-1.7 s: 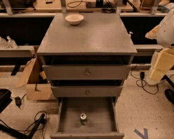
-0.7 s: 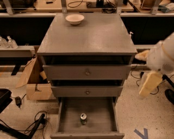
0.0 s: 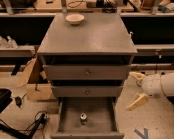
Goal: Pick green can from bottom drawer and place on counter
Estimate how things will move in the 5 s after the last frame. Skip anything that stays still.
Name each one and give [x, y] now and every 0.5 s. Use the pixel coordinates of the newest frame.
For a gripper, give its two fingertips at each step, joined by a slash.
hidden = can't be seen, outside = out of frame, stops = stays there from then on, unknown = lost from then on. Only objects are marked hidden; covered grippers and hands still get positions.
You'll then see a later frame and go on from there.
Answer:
robot gripper with yellow fingers: [130, 73]/[127, 109] [126, 77]/[122, 112] [120, 84]/[114, 117] [112, 95]/[107, 124] [107, 100]/[102, 127] [104, 104]/[98, 129] [100, 105]/[94, 129] [96, 105]/[89, 127] [91, 106]/[84, 126] [88, 107]/[83, 124] [86, 109]/[82, 122]

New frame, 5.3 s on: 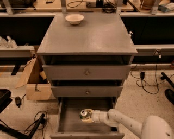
green can: [84, 115] [86, 115] [89, 113] [93, 92] [94, 71] [91, 56] [87, 45] [87, 43] [86, 35] [84, 26] [90, 25]
robot gripper with yellow fingers: [84, 110]/[82, 120] [87, 109]/[84, 120] [89, 106]/[86, 119] [94, 85]/[90, 97] [95, 65]/[90, 76] [92, 50]/[86, 60] [87, 40]/[81, 49] [88, 38]/[81, 47] [87, 30]/[80, 39] [84, 23]/[78, 30] [89, 21]/[84, 28]

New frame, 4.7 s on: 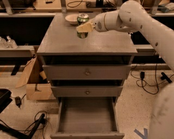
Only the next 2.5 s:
green can: [83, 26] [94, 24] [102, 26] [105, 27] stops
robot gripper with yellow fingers: [82, 22]/[77, 29] [93, 21]/[88, 27] [100, 22]/[96, 28] [103, 23]/[100, 29] [103, 22]/[99, 29] [103, 21]/[99, 29]

